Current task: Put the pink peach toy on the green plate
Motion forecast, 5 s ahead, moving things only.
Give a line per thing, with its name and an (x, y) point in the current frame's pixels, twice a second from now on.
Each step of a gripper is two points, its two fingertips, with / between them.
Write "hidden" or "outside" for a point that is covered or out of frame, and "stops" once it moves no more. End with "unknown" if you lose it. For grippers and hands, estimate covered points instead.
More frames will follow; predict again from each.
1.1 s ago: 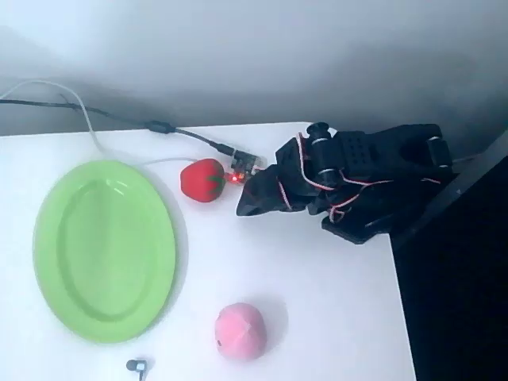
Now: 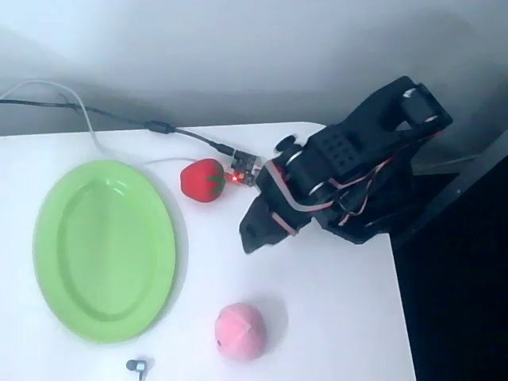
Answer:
pink peach toy: (240, 332) (240, 332) (240, 332) (240, 332) (239, 333) (223, 343) (223, 343) (223, 343) (223, 343) (222, 344) (210, 348)
gripper: (220, 265)/(220, 265) (216, 379)/(216, 379) outside/(275, 363) outside/(272, 358) outside/(264, 374) outside outside outside outside outside/(219, 367) (182, 370)/(202, 348)

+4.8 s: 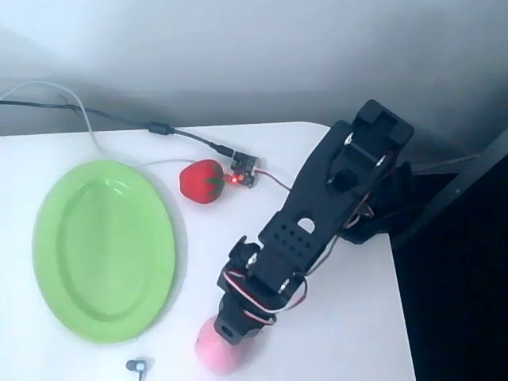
pink peach toy: (221, 345) (198, 351) (195, 353) (196, 353) (190, 354) (179, 318) (156, 281) (125, 262) (107, 244) (121, 243) (121, 243)
gripper: (201, 374)/(215, 355) (172, 377)/(209, 338) (167, 379)/(206, 339) outside/(190, 357) outside (156, 373)/(162, 367) (90, 263)/(98, 261) (62, 250)/(70, 248) (51, 246)/(98, 240) (48, 232)/(111, 227) (136, 200)/(188, 207)

